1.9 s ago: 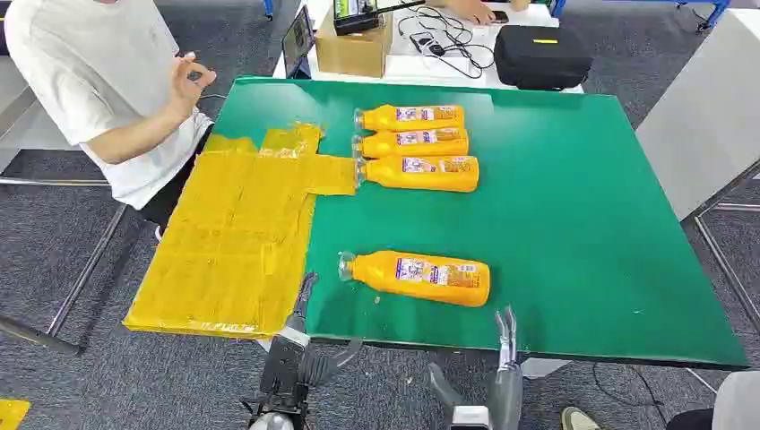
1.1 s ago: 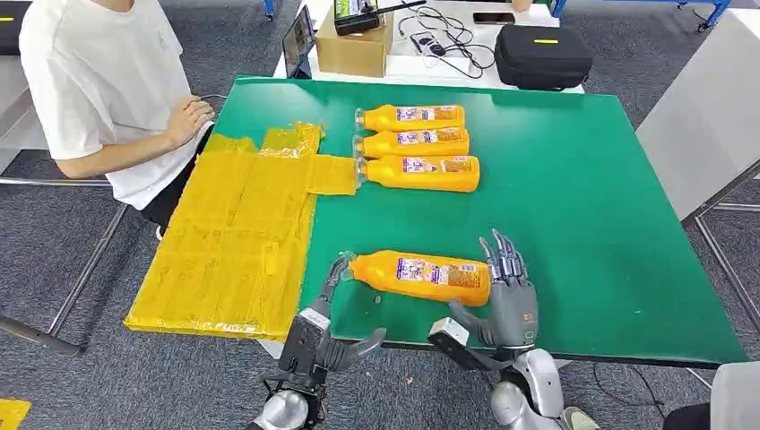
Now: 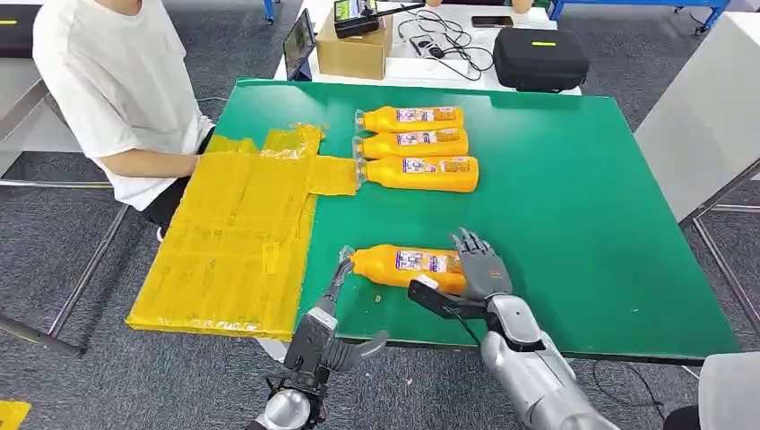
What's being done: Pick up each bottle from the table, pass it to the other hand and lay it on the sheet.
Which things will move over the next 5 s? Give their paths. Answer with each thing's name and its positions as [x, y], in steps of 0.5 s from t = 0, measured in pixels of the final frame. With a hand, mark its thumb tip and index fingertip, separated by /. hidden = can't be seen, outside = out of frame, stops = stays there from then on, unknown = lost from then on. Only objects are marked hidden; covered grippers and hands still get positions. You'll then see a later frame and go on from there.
orange detergent bottle: [411, 268] [408, 260] [405, 251] [395, 247] [373, 254] [349, 265] [325, 276] [301, 273] [275, 236] [264, 215] [265, 222]
orange detergent bottle: [420, 172] [420, 172] [420, 172] [420, 172] [420, 172] [420, 172] [420, 172] [420, 172] [420, 172] [425, 179] [432, 226]
left robot hand: [386, 334]/[349, 255] [377, 328]/[338, 260] [368, 322]/[327, 265] [365, 316]/[327, 263] [363, 309]/[334, 256] [349, 301]/[329, 253] [335, 293]/[324, 250] [325, 280]/[292, 253] [307, 248]/[247, 224] [294, 231]/[236, 198] [293, 238]/[262, 198]
right robot hand: [442, 289]/[454, 235] [435, 290]/[447, 239] [429, 290]/[441, 243] [415, 297]/[428, 247] [391, 313]/[407, 251] [372, 328]/[387, 257] [353, 344]/[367, 263] [362, 334]/[379, 254] [441, 300]/[469, 230] [495, 288]/[529, 221] [493, 289]/[520, 224]
human hand (person in white shirt) on the left: [204, 157]/[216, 165] [203, 159]/[215, 167] [202, 160]/[214, 169] [201, 161]/[212, 170] [216, 155]/[229, 164] [257, 141]/[274, 149] [298, 127]/[320, 134] [346, 128]/[372, 130] [377, 146]/[406, 146] [392, 165]/[422, 162] [403, 213]/[433, 208]
bystander's human hand: outside outside outside outside outside outside outside outside [730, 208]/[705, 211] [695, 210]/[661, 214] [687, 211]/[632, 220]

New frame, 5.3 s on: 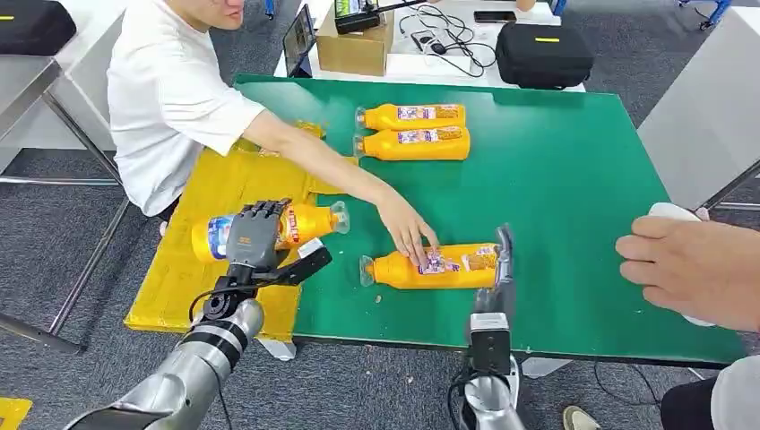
orange detergent bottle: [267, 230] [269, 236] [272, 242] [274, 244] [274, 244] [263, 229] [247, 179] [250, 152] stops
left robot hand: [292, 247]/[287, 201] [297, 250]/[290, 208] [302, 254]/[293, 216] [312, 255]/[307, 212] [296, 219]/[292, 179] [287, 210]/[271, 161] [327, 264]/[291, 193] [370, 301]/[321, 216] [385, 309]/[332, 219] [389, 308]/[338, 218] [389, 308]/[340, 220]
right robot hand: [482, 291]/[501, 228] [474, 294]/[491, 233] [465, 296]/[482, 238] [461, 294]/[474, 235] [427, 309]/[448, 240] [421, 327]/[436, 252] [467, 334]/[471, 265] [486, 314]/[486, 251] [482, 293]/[480, 238] [473, 283]/[474, 234] [465, 277]/[471, 234]
human hand (person in white shirt) on the left: [407, 252]/[437, 248] [298, 184]/[324, 185] [189, 116]/[210, 122] [147, 130]/[176, 148] [179, 184]/[188, 216] [208, 205]/[205, 240] [203, 159]/[205, 185] [188, 119]/[192, 135] [181, 121]/[187, 134] [181, 148]/[190, 160] [182, 169]/[192, 180]
human hand (person in white shirt) on the right: outside outside outside outside outside [214, 113]/[227, 109] [209, 121]/[222, 116] [197, 114]/[206, 121] [188, 121]/[194, 136] [184, 141]/[190, 156] [180, 157]/[187, 172]
bystander's human hand: [703, 211]/[633, 225] [718, 207]/[662, 217] [733, 203]/[691, 210] [748, 176]/[714, 183] outside outside outside outside outside outside [749, 245]/[717, 220]

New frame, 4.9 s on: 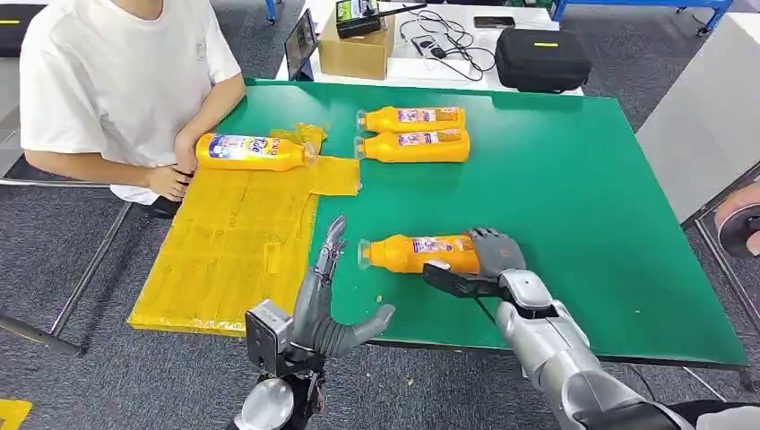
orange detergent bottle: [431, 254] [446, 246] [463, 237] [440, 243] [370, 271] [332, 280] [316, 283] [313, 279] [304, 267] [296, 253] [290, 243]
left robot hand: [392, 308]/[343, 217] [377, 308]/[328, 231] [367, 314]/[322, 246] [368, 330]/[335, 260] [358, 325]/[322, 257] [355, 318]/[311, 255] [353, 301]/[311, 239] [348, 291]/[313, 248] [339, 280]/[285, 253] [320, 268]/[281, 239] [301, 262]/[295, 217]
right robot hand: [466, 276]/[469, 232] [465, 284]/[480, 242] [463, 287]/[493, 249] [436, 291]/[471, 249] [387, 314]/[402, 260] [360, 321]/[359, 267] [354, 315]/[352, 263] [348, 314]/[343, 258] [390, 293]/[398, 239] [439, 286]/[454, 223] [463, 298]/[477, 218]
human hand (person in white shirt) on the left: [182, 169]/[192, 181] [181, 169]/[191, 180] [180, 168]/[190, 179] [178, 167]/[189, 178] [178, 167]/[189, 178] [178, 167]/[189, 178] [178, 167]/[189, 178] [179, 167]/[190, 179] [209, 108]/[220, 120] [300, 93]/[319, 102] [396, 135]/[425, 139]
bystander's human hand: [749, 245]/[717, 220] outside outside outside outside outside outside outside outside outside [738, 216]/[674, 238]

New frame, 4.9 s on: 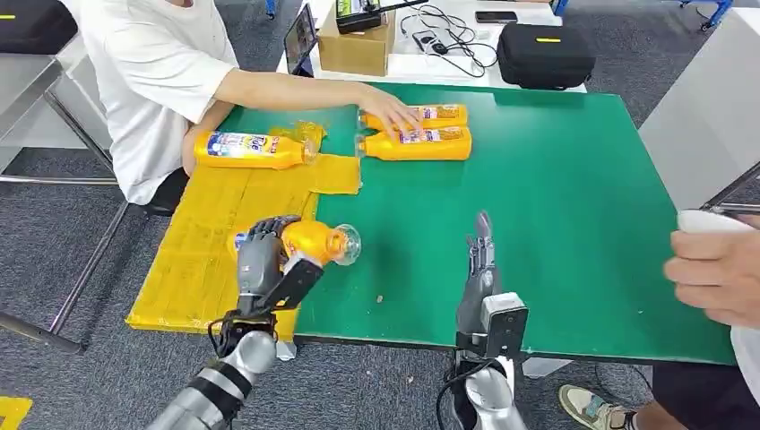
orange detergent bottle: [293, 242] [278, 244] [262, 245] [247, 247] [250, 249] [253, 252] [252, 244] [246, 206] [242, 176] stops
orange detergent bottle: [414, 144] [419, 190] [424, 237] [429, 284] [430, 286] [430, 286] [430, 286] [430, 285] [429, 283] [422, 277] [417, 272]
left robot hand: [303, 261]/[297, 217] [294, 265]/[287, 215] [285, 268]/[276, 213] [275, 272]/[266, 210] [287, 266]/[271, 206] [290, 260]/[266, 201] [283, 239]/[239, 183] [267, 244]/[211, 184] [257, 248]/[193, 182] [273, 247]/[214, 174] [290, 246]/[236, 168]
right robot hand: [463, 297]/[477, 216] [464, 302]/[477, 225] [465, 306]/[477, 233] [466, 311]/[477, 241] [464, 313]/[476, 244] [455, 319]/[471, 247] [428, 320]/[458, 246] [454, 319]/[473, 247] [473, 316]/[481, 247] [464, 303]/[464, 240] [457, 290]/[451, 236]
human hand (person in white shirt) on the left: [395, 126]/[424, 131] [397, 173]/[427, 174] [399, 221]/[431, 218] [401, 268]/[435, 261] [308, 150]/[329, 154] [157, 192]/[167, 214] [185, 229]/[187, 264] [190, 188]/[193, 219] [195, 147]/[200, 173] [198, 109]/[208, 126] [233, 84]/[249, 90]
human hand (person in white shirt) on the right: [186, 160]/[191, 175] [188, 162]/[193, 177] [190, 164]/[195, 179] [192, 166]/[197, 181] [189, 165]/[195, 179] [176, 153]/[186, 163] [182, 121]/[192, 128] [189, 126]/[201, 130] [193, 133]/[207, 135] [187, 143]/[196, 151] [183, 152]/[188, 165]
bystander's human hand: [739, 217]/[672, 240] [736, 213]/[680, 230] [733, 209]/[687, 220] [730, 204]/[695, 210] [758, 181]/[743, 198] outside outside outside outside outside outside

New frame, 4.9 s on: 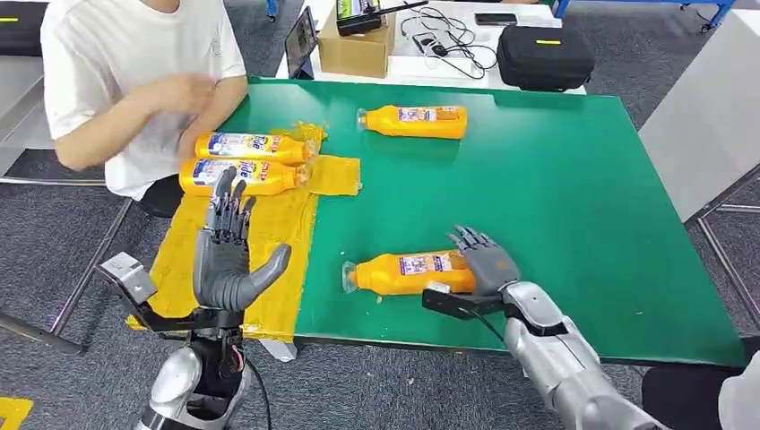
orange detergent bottle: [417, 273] [420, 267] [423, 268] [418, 292] [416, 284] [355, 299] [336, 307] [319, 312] [304, 312] [292, 298] [307, 265]
left robot hand: [286, 246]/[232, 167] [306, 248]/[255, 170] [312, 247]/[264, 167] [274, 285]/[207, 229] [309, 334]/[273, 265] [328, 339]/[292, 271] [335, 339]/[299, 261] [344, 338]/[311, 260] [354, 335]/[332, 271] [334, 319]/[313, 271] [325, 292]/[302, 242]
right robot hand: [457, 292]/[450, 234] [457, 280]/[455, 244] [463, 285]/[456, 249] [457, 333]/[458, 276] [439, 329]/[457, 273] [391, 342]/[393, 282] [373, 347]/[370, 291] [360, 350]/[352, 294] [354, 348]/[342, 285] [331, 352]/[332, 283] [334, 346]/[332, 281]
human hand (person in white shirt) on the left: [200, 78]/[214, 88] [366, 105]/[388, 100] [375, 119]/[401, 114] [378, 119]/[405, 115] [375, 118]/[403, 114] [375, 118]/[403, 114] [376, 118]/[403, 114] [376, 118]/[403, 114] [375, 118]/[403, 114] [375, 118]/[403, 114] [384, 117]/[411, 112]

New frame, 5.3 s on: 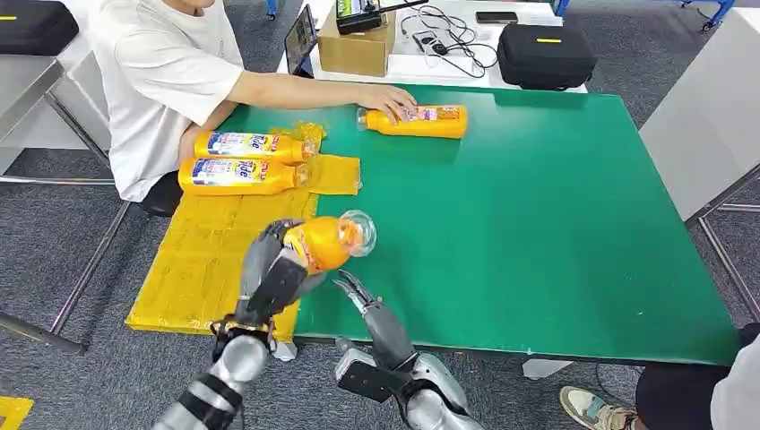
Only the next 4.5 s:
orange detergent bottle: [321, 244] [306, 242] [292, 241] [295, 252] [300, 264] [275, 265] [235, 261] [234, 241] [233, 221] [232, 205]
orange detergent bottle: [414, 122] [426, 138] [438, 154] [445, 218] [438, 262] [429, 263] [423, 260] stops
left robot hand: [321, 273]/[297, 221] [312, 268]/[295, 218] [303, 263]/[293, 216] [316, 266]/[309, 217] [312, 255]/[286, 189] [288, 264]/[237, 189] [265, 295]/[192, 221] [285, 287]/[222, 215] [305, 280]/[252, 208] [322, 274]/[275, 203]
right robot hand: [340, 341]/[334, 279] [335, 341]/[327, 280] [331, 341]/[321, 280] [330, 344]/[320, 282] [339, 355]/[328, 290] [386, 353]/[387, 287] [456, 342]/[476, 274] [456, 322]/[469, 257] [457, 301]/[462, 240] [457, 285]/[456, 226]
human hand (person in white shirt) on the left: [391, 116]/[417, 110] [401, 133]/[428, 126] [410, 150]/[439, 141] [415, 210]/[447, 200] [405, 252]/[439, 240] [328, 249]/[337, 253] [211, 235]/[180, 268] [190, 219]/[169, 248] [169, 202]/[157, 228] [152, 189]/[147, 211]
human hand (person in white shirt) on the right: [183, 152]/[186, 165] [183, 152]/[186, 165] [183, 152]/[186, 165] [184, 153]/[188, 166] outside outside [182, 152]/[186, 165] [174, 99]/[186, 106] [166, 45]/[185, 47] [160, 2]/[184, 0]

